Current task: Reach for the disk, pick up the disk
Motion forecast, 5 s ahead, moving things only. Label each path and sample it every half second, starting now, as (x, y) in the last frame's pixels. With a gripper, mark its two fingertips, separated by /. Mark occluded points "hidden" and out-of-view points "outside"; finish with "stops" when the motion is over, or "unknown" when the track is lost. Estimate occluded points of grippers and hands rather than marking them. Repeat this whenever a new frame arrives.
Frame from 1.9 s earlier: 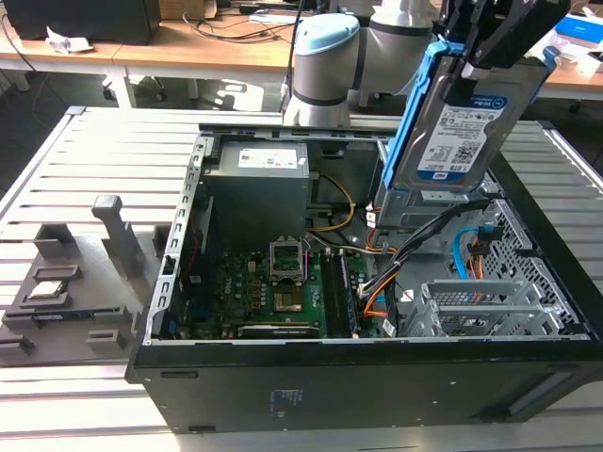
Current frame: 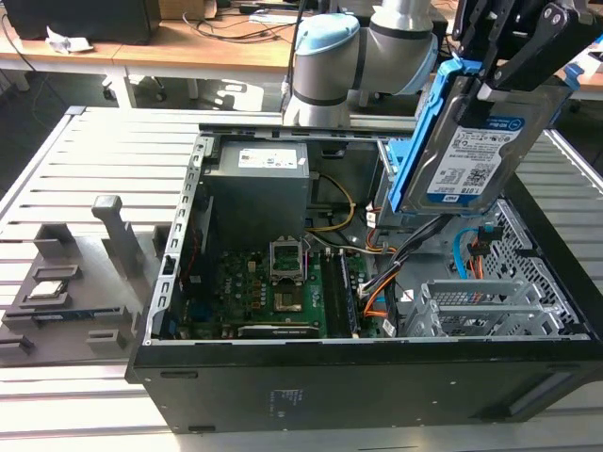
hard disk in blue caddy: (481, 139) (484, 144) (487, 148) (493, 154) (497, 160) (501, 166) (504, 171) (507, 176) (511, 181) (514, 186) (518, 193)
gripper: (460, 97)/(472, 114) (464, 103)/(477, 121) (467, 107)/(480, 125) (470, 113)/(484, 131) (475, 120)/(489, 139) (478, 125)/(493, 145) (481, 129)/(497, 150) (485, 135)/(501, 157) (489, 140)/(505, 163) (492, 145)/(509, 168) (496, 151)/(514, 175)

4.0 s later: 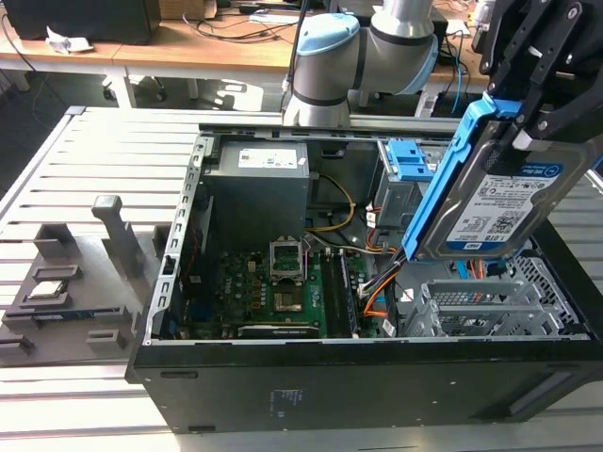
hard disk in blue caddy: (511, 181) (514, 186) (518, 193) (522, 200) (526, 206) (532, 216) (535, 218) (536, 211) (537, 204) (538, 197) (545, 201)
gripper: (489, 140)/(505, 163) (492, 145)/(509, 168) (496, 151)/(514, 175) (501, 158)/(519, 183) (505, 163)/(524, 190) (511, 173)/(531, 201) (516, 180)/(537, 209) (516, 174)/(537, 202) (513, 155)/(530, 182) (519, 156)/(536, 183) (523, 161)/(541, 188)

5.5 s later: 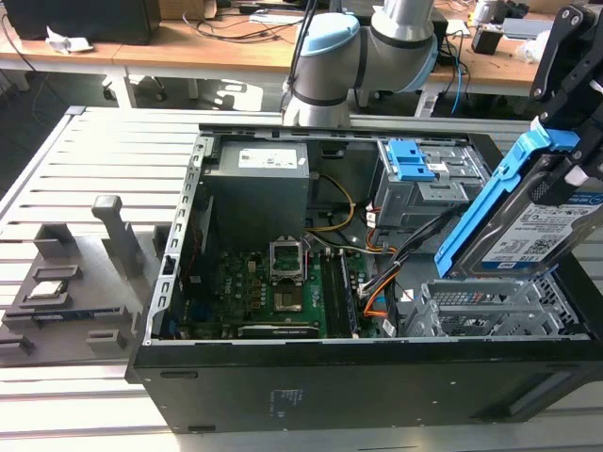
hard disk in blue caddy: (552, 205) (552, 210) (550, 214) (550, 214) (548, 210) (544, 204) (544, 204) (544, 205) (545, 210) (544, 216) (543, 220)
gripper: (534, 166)/(553, 192) (534, 173)/(552, 199) (533, 175)/(549, 201) (532, 176)/(549, 202) (532, 176)/(548, 202) (526, 167)/(541, 192) (526, 168)/(541, 192) (527, 168)/(542, 193) (527, 172)/(542, 197) (526, 180)/(541, 205) (524, 187)/(539, 212)

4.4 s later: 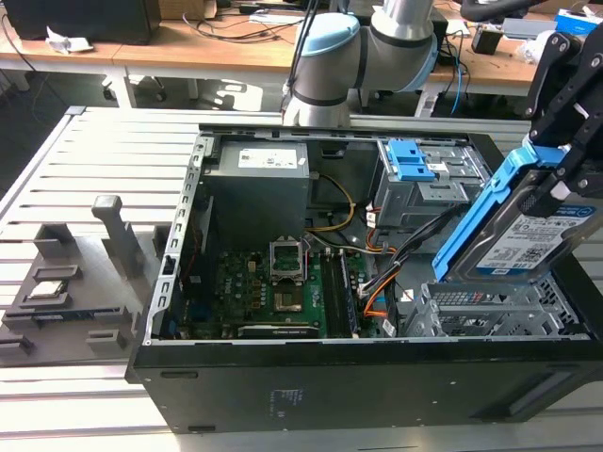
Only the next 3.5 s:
hard disk in blue caddy: (545, 215) (544, 219) (543, 223) (542, 227) (541, 232) (541, 233) stops
gripper: (526, 179)/(541, 204) (524, 186)/(539, 211) (524, 190)/(539, 215) (524, 194)/(539, 219) (524, 196)/(539, 222) (524, 199)/(540, 225) stops

